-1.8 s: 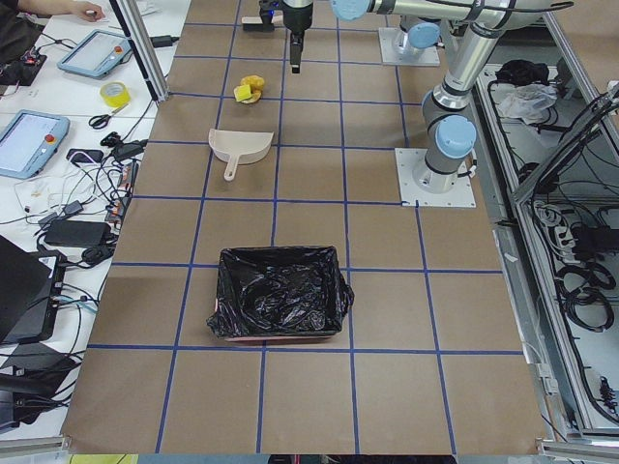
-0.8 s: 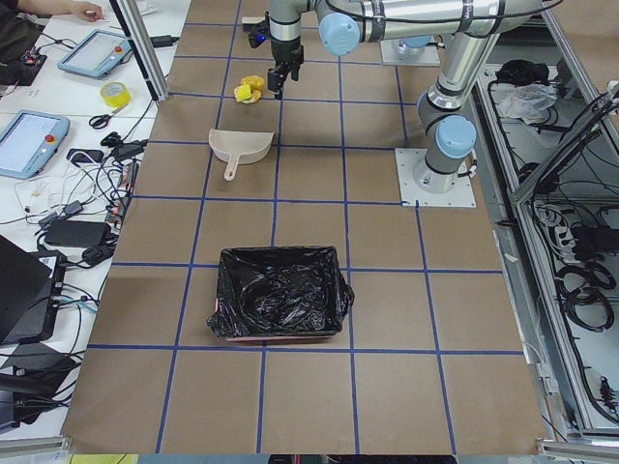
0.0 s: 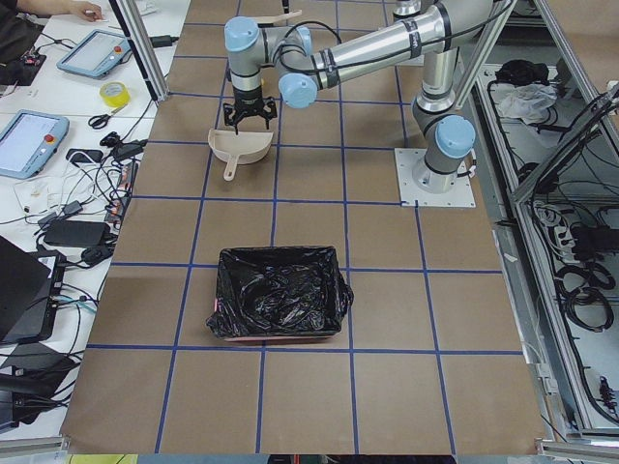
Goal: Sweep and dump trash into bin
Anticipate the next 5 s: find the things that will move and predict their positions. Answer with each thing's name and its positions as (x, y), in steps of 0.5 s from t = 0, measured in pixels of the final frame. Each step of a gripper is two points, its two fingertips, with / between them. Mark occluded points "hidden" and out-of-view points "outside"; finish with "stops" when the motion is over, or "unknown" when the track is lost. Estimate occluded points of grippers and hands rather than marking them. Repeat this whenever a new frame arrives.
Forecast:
beige hand brush with black bristles: (267, 22) (267, 22) (267, 22) (264, 28) (259, 38) (254, 49) (258, 59) (261, 69) (265, 79) hidden hidden
robot's left gripper: (234, 136)/(262, 133) (220, 151)/(246, 154) (219, 163)/(245, 164) (218, 170)/(243, 170) (220, 170)/(244, 170) (225, 171)/(241, 172) (228, 171)/(238, 171) stops
robot's right gripper: (286, 18)/(285, 8) (291, 26)/(289, 16) (291, 26)/(290, 18) (288, 21)/(288, 17) (284, 31)/(284, 27) (281, 53)/(281, 48) (279, 70)/(280, 65) (287, 79)/(288, 74) (290, 87)/(291, 82) (288, 92)/(290, 87) (286, 96)/(287, 91)

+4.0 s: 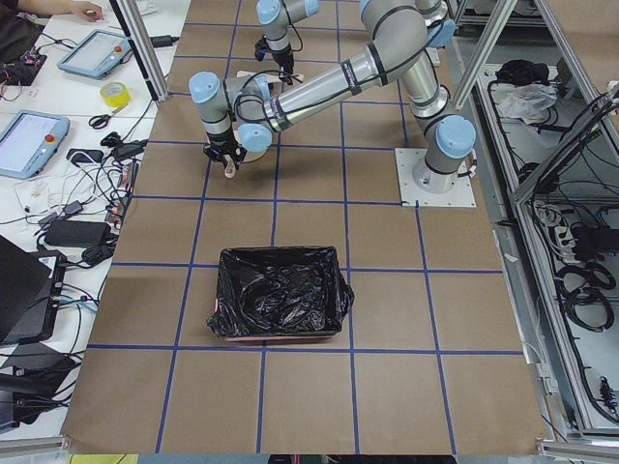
beige hand brush with black bristles: (265, 79) hidden hidden hidden hidden hidden hidden hidden hidden (267, 85) (260, 63)
robot's left gripper: (228, 169)/(237, 168) (228, 168)/(237, 168) (228, 168)/(237, 168) (227, 168)/(237, 168) (227, 168)/(236, 168) (227, 168)/(237, 168) (228, 169)/(238, 168) (229, 170)/(238, 169) (231, 172)/(240, 171) (229, 172)/(239, 172) (232, 183)/(242, 182)
robot's right gripper: (290, 87)/(291, 82) (288, 92)/(290, 87) (286, 96)/(287, 91) (282, 102)/(283, 97) (279, 107)/(280, 103) (282, 113)/(282, 109) (282, 121)/(283, 117) (281, 127)/(281, 123) (288, 122)/(289, 118) (297, 91)/(298, 87) (286, 55)/(288, 51)

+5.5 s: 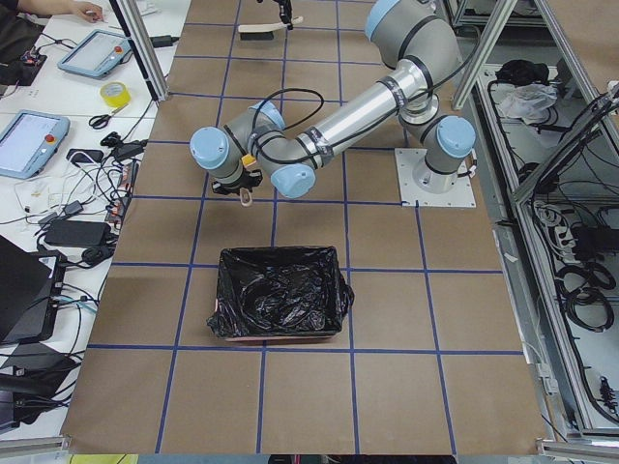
beige dustpan: (257, 163) (266, 190) (275, 217) (283, 247) (291, 276) (292, 291) (287, 295) (283, 300) (280, 300) (278, 298) (275, 296)
beige hand brush with black bristles: (265, 30) (266, 23) (266, 17) (267, 19) stops
orange-yellow toy potato: (252, 158) (264, 185) (275, 212) (287, 243) (298, 273) (302, 288) (300, 292) (298, 296) (299, 295) (302, 291) (305, 289)
robot's left gripper: (241, 194)/(252, 191) (253, 220)/(263, 216) (255, 252)/(268, 249) (268, 297)/(281, 297) (261, 320)/(275, 324) (256, 326)/(269, 332) (242, 325)/(254, 333) (227, 316)/(237, 325) (221, 319)/(230, 328) (218, 309)/(227, 318) (223, 302)/(232, 311)
robot's right gripper: (291, 30)/(291, 26) (295, 17)/(295, 14) (290, 20)/(290, 17) (291, 21)/(291, 17) (292, 22)/(292, 18) (292, 23)/(292, 17) (291, 21)/(291, 13) outside outside outside outside

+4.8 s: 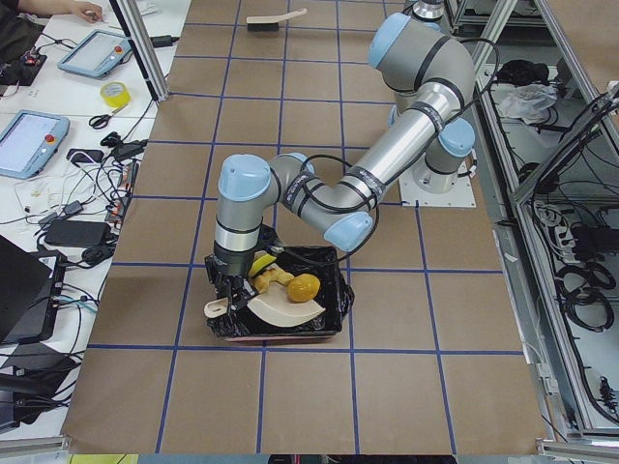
beige dustpan: (277, 296) (273, 297) (270, 298) (266, 299) (273, 282) (279, 264) (260, 208) (247, 168) (242, 156) (237, 144) (233, 137)
yellow and green sponge: (260, 265) (264, 266) (267, 267) (271, 268) hidden hidden hidden (283, 284) stops
pale curved toy croissant: (273, 277) (275, 278) (278, 279) (280, 280) hidden hidden hidden (298, 274) stops
robot's left gripper: (221, 305)/(230, 314) (224, 300)/(233, 309) (223, 296)/(232, 305) (217, 288)/(225, 298) (234, 273)/(242, 283) (232, 259)/(241, 269) (220, 224)/(230, 232) (205, 183)/(217, 187) (210, 159)/(221, 161) (219, 163)/(228, 164) (220, 162)/(229, 163)

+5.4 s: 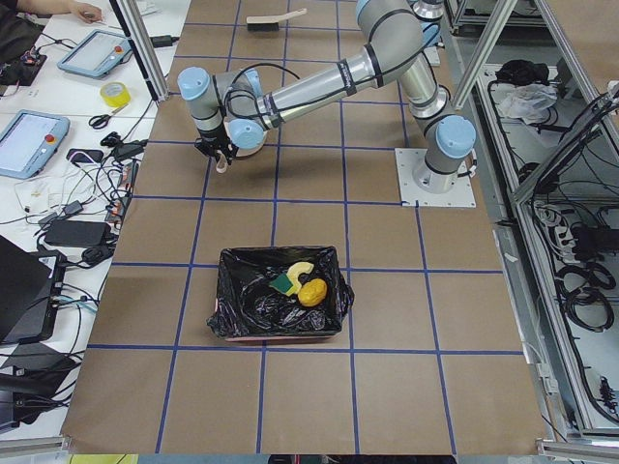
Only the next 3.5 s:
robot's left gripper: (221, 163)/(230, 163) (226, 166)/(235, 166) (220, 165)/(236, 165) (221, 135)/(243, 134) (237, 95)/(259, 90) (256, 70)/(278, 60) (277, 64)/(294, 48) (284, 66)/(294, 46)

